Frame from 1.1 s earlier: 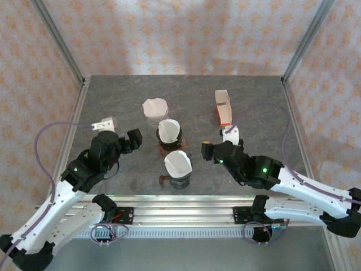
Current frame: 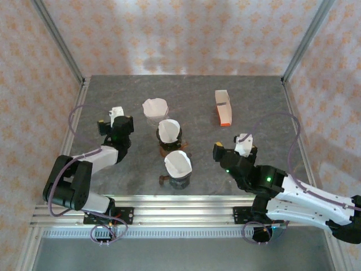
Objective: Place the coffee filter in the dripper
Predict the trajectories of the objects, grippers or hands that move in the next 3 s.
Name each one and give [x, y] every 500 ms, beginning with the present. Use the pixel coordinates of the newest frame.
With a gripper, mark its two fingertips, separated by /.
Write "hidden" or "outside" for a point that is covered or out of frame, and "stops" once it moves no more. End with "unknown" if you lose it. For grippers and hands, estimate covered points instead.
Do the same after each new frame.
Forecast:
robot's left gripper: [103, 121]/[124, 118] [102, 130]/[122, 126] stops
robot's right gripper: [220, 143]/[243, 144] [226, 141]/[249, 146] [238, 124]/[259, 132] [255, 124]/[275, 132] [250, 125]/[268, 132] stops

